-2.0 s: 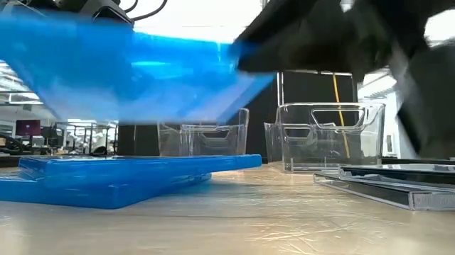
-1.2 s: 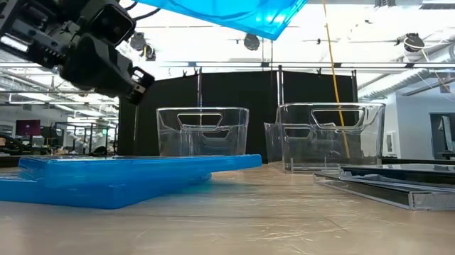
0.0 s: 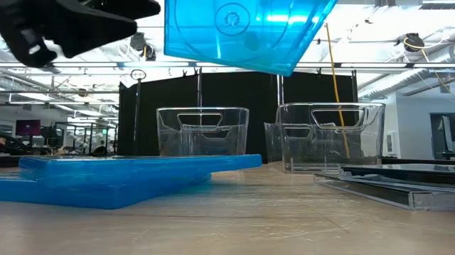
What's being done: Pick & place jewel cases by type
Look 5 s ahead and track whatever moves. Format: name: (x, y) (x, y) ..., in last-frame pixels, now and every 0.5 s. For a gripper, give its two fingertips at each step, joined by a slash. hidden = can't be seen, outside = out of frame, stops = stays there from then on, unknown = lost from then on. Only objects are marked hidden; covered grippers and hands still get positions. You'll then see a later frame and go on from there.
translucent blue disc case: (243, 21) (212, 15) (206, 33) (206, 41) (210, 36) (215, 48) (213, 47) (210, 50) (207, 55) (212, 71) (217, 57)
left gripper: (136, 29)/(160, 9) (146, 17)/(164, 6) (152, 33)/(158, 27) (156, 41)/(160, 34) (165, 38)/(168, 31) (178, 53)/(181, 47) (184, 53)/(186, 47) (183, 55)/(184, 49) (181, 58)/(182, 52) (185, 72)/(185, 65) (189, 59)/(188, 52)
right gripper: outside outside (259, 4)/(259, 0) outside outside outside outside outside (270, 35)/(280, 23) (274, 57)/(273, 48) (272, 79)/(267, 60)

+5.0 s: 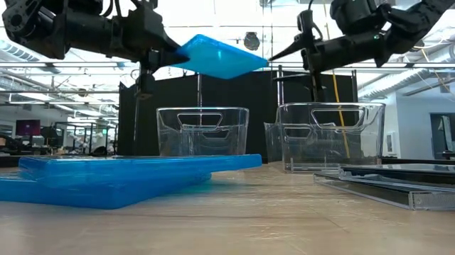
translucent blue disc case: (217, 57) (218, 55) (220, 55) (222, 58) (224, 60) (226, 62) (230, 57) (235, 54) (237, 60) (237, 57) (232, 77)
clear plastic bin: (203, 137) (203, 137) (203, 137) (203, 137) (203, 137) (203, 137) (203, 137) (208, 137) (216, 137) stops
left gripper: (189, 59)/(188, 52) (191, 59)/(190, 52) (192, 60)/(191, 52) (194, 63)/(192, 56) (196, 67)/(194, 59) (197, 70)/(195, 61) (190, 78)/(189, 65) (181, 94)/(181, 79) (170, 97)/(172, 87) (141, 80)/(148, 76) (136, 81)/(142, 77)
right gripper: (272, 79)/(267, 60) (265, 73)/(263, 52) (259, 67)/(260, 47) (258, 68)/(260, 52) (258, 68)/(260, 57) (258, 67)/(259, 59) (264, 61)/(263, 52) (271, 53)/(268, 46) (271, 50)/(267, 45) (272, 45)/(267, 40) (261, 60)/(256, 55)

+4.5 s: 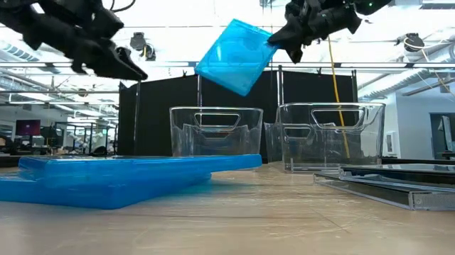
translucent blue disc case: (237, 57) (232, 77) (227, 97) (221, 113) (214, 126) (208, 139) (205, 143) hidden hidden hidden hidden
clear plastic bin: (216, 137) (217, 137) (218, 137) (217, 137) (212, 137) stops
left gripper: (141, 80)/(148, 76) (136, 81)/(142, 77) (132, 82)/(137, 78) (129, 83)/(134, 78) (129, 82)/(134, 77) (129, 82)/(134, 77) (129, 81)/(134, 76) (129, 84)/(133, 79) (128, 89)/(133, 84) (128, 91)/(133, 86) (144, 85)/(150, 80)
right gripper: (272, 45)/(267, 40) (261, 60)/(256, 55) (250, 74)/(244, 70) (241, 88)/(236, 85) (237, 102)/(231, 100) (233, 116)/(227, 114) (239, 110)/(223, 110) (235, 63)/(224, 63) (265, 43)/(257, 40) (306, 57)/(300, 53) (330, 59)/(326, 54)

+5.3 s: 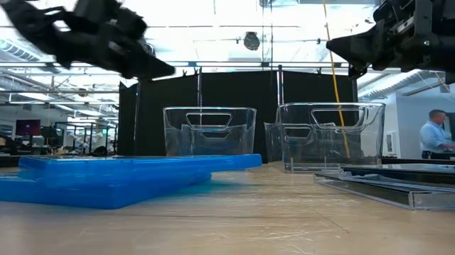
left gripper: (169, 74)/(176, 69) (257, 67)/(264, 61) (319, 75)/(327, 69) (353, 94)/(364, 85) (348, 124)/(369, 107) (337, 167)/(364, 136) (336, 183)/(365, 145) (342, 179)/(369, 142) (341, 181)/(370, 142) (337, 187)/(369, 145) (337, 186)/(367, 145)
right gripper: (329, 50)/(326, 45) (329, 57)/(326, 52) (332, 60)/(328, 55) (342, 61)/(337, 55) (363, 50)/(357, 43) (384, 21)/(379, 14) outside outside outside outside outside

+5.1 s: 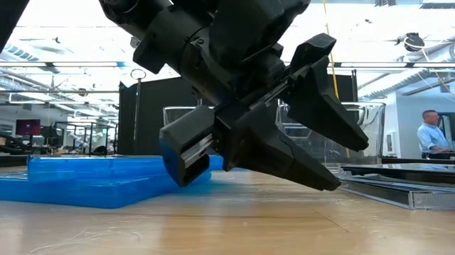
clear and black CD jewel case: (409, 174) (409, 174) (409, 174) (409, 174) (409, 174) (409, 174) (409, 174) (410, 173) (411, 173) (411, 173) (419, 170)
left gripper: (337, 186)/(367, 145) (345, 174)/(366, 139) (348, 171)/(369, 135) (349, 170)/(370, 135) (351, 170)/(372, 133) (353, 170)/(374, 131) (355, 169)/(377, 129) (357, 172)/(378, 131) (359, 175)/(379, 133) (368, 163)/(383, 123) (382, 170)/(394, 130)

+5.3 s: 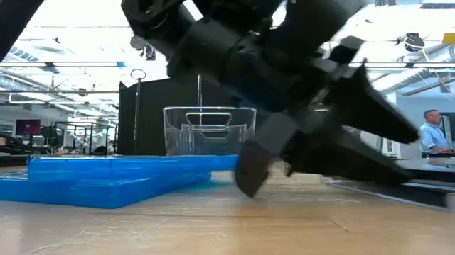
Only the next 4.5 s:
clear and black CD jewel case: (430, 168) (437, 162) (439, 157) (427, 148) (429, 144) (421, 128) (400, 101) (364, 60) (328, 20) (288, 37)
clear and black CD jewel case: (409, 191) (418, 191) (421, 191) (403, 188) (382, 189) (378, 189) stops
left gripper: (410, 178)/(417, 136) (433, 178)/(437, 135) (442, 178)/(445, 135) (414, 177)/(421, 135) (399, 170)/(415, 124) (354, 171)/(376, 129) (303, 158)/(327, 125) (257, 124)/(278, 100) (211, 90)/(229, 74) (199, 106)/(216, 93)
right gripper: outside outside outside outside outside outside outside outside (347, 8)/(344, 2) (312, 31)/(309, 26)

